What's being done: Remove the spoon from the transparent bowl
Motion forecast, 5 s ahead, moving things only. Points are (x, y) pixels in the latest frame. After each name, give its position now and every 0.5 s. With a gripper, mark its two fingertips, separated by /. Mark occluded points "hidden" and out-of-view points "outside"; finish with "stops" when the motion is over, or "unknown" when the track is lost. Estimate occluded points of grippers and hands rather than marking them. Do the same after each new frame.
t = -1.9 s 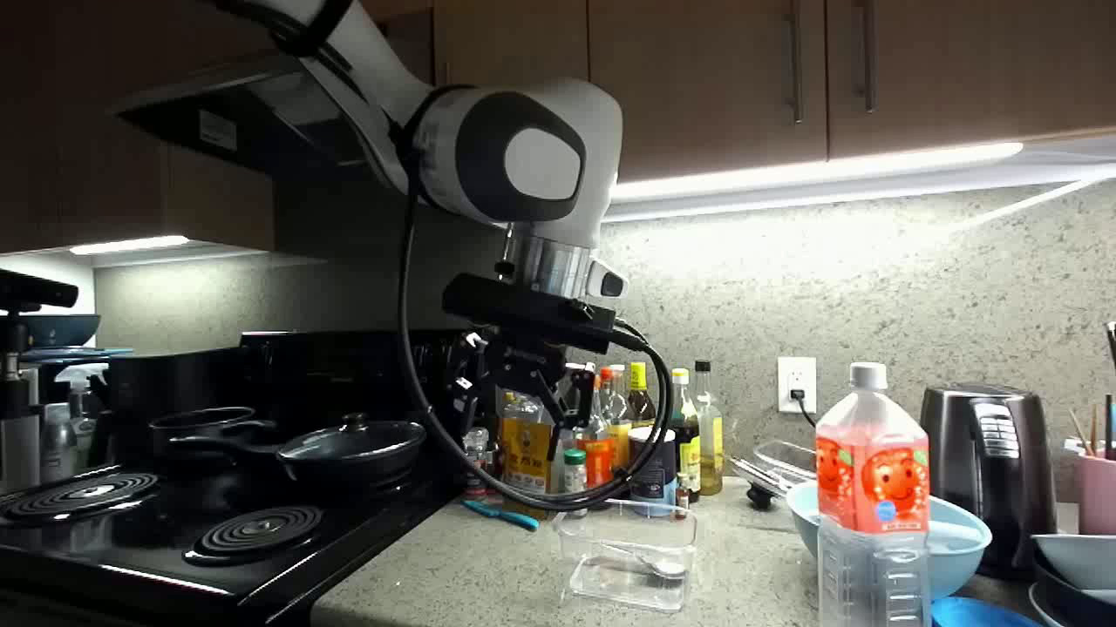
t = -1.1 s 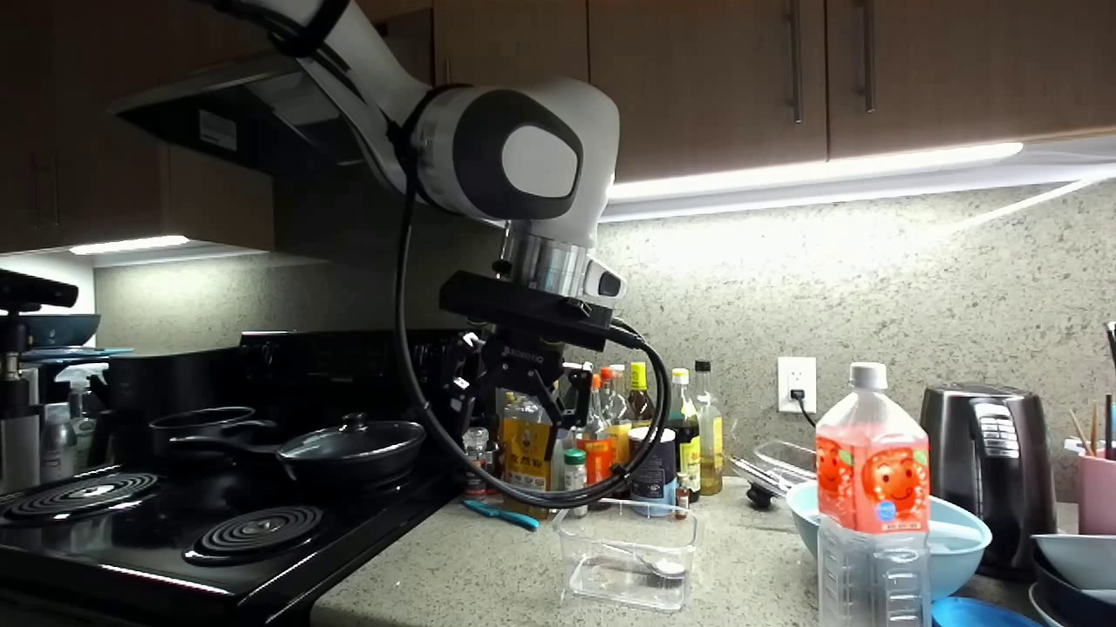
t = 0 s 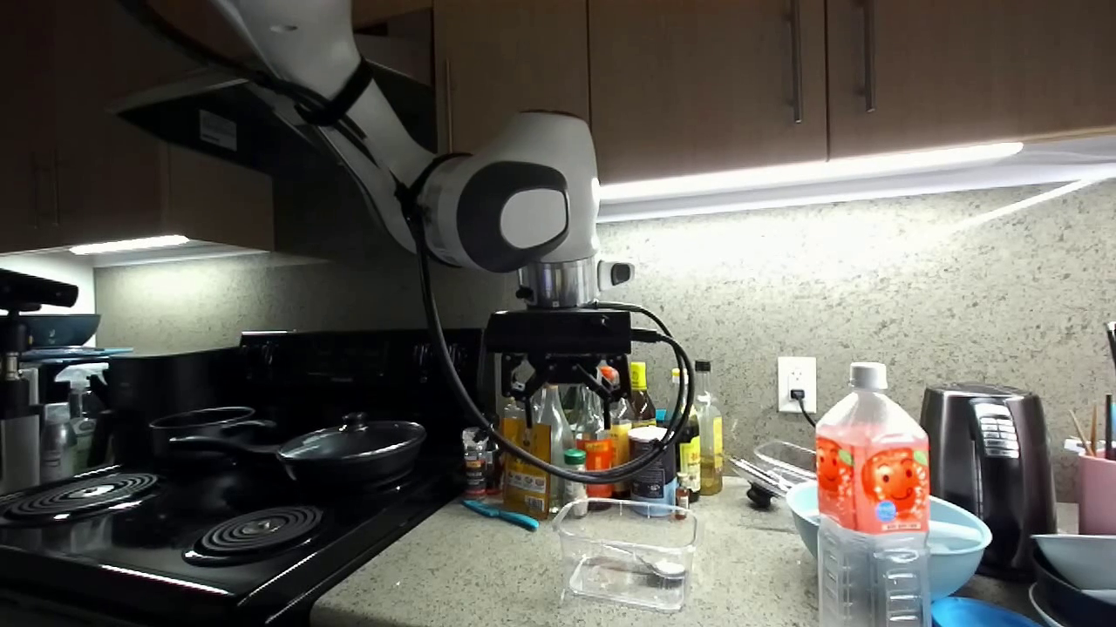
gripper: (604, 426)/(535, 424) (599, 460)/(533, 455) (629, 491)/(563, 484) (635, 464)/(573, 462) (630, 471)/(568, 469) (601, 489)/(538, 479) (617, 501)/(554, 489) (638, 527)/(576, 515) (637, 512)/(578, 500) (628, 495)/(573, 485) (636, 512)/(581, 497)

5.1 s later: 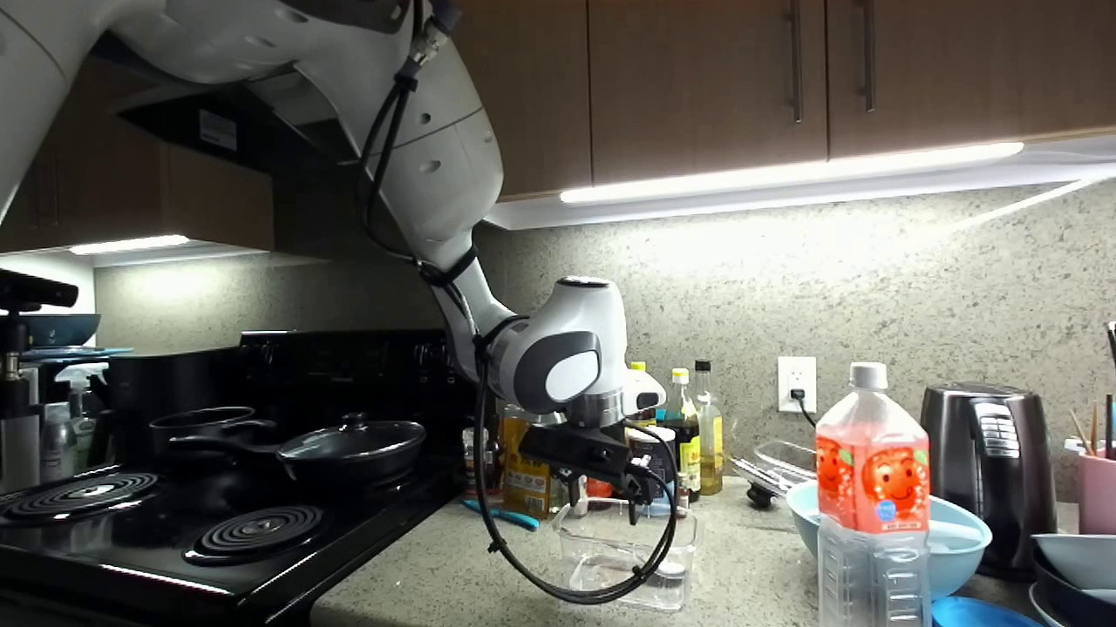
metal spoon: (640, 559) (631, 555) (629, 554) (623, 552) (610, 548) (599, 544) (593, 538) (609, 514) (617, 496) (596, 493) (631, 497)
transparent plastic bowl: (626, 554) (619, 549) (618, 549) (614, 546) (603, 537) (597, 530) (596, 524) (606, 531) stops
gripper: (633, 519)/(579, 502) (618, 532)/(565, 510) (636, 533)/(586, 506) (633, 539)/(583, 511) (623, 560)/(576, 531) (618, 558)/(595, 544) (614, 549)/(610, 546) (622, 503)/(620, 503) (621, 479)/(620, 479) (603, 484)/(601, 484) (662, 487)/(660, 487)

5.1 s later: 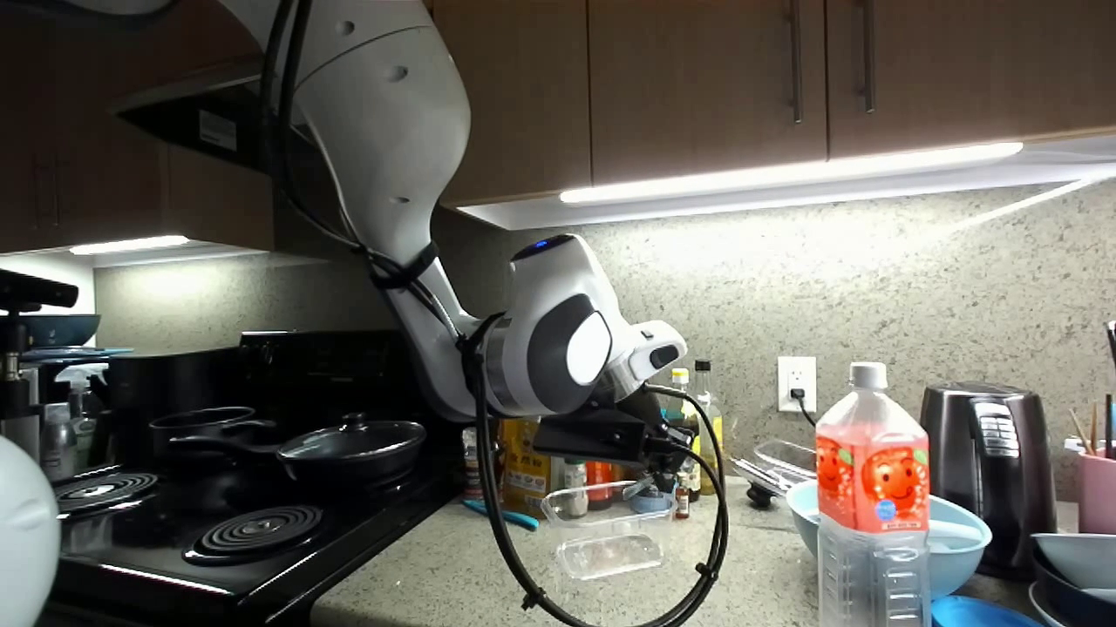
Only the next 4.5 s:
metal spoon: (636, 498) (620, 506) (608, 535) (619, 549) (628, 561) (634, 571) (640, 581) stops
gripper: (668, 488)/(666, 488) (644, 504)/(643, 503) (631, 538)/(629, 538) (651, 560)/(650, 559) (651, 550)/(649, 549) (655, 548)/(652, 546) (671, 550)/(642, 533) (684, 547)/(633, 517) stops

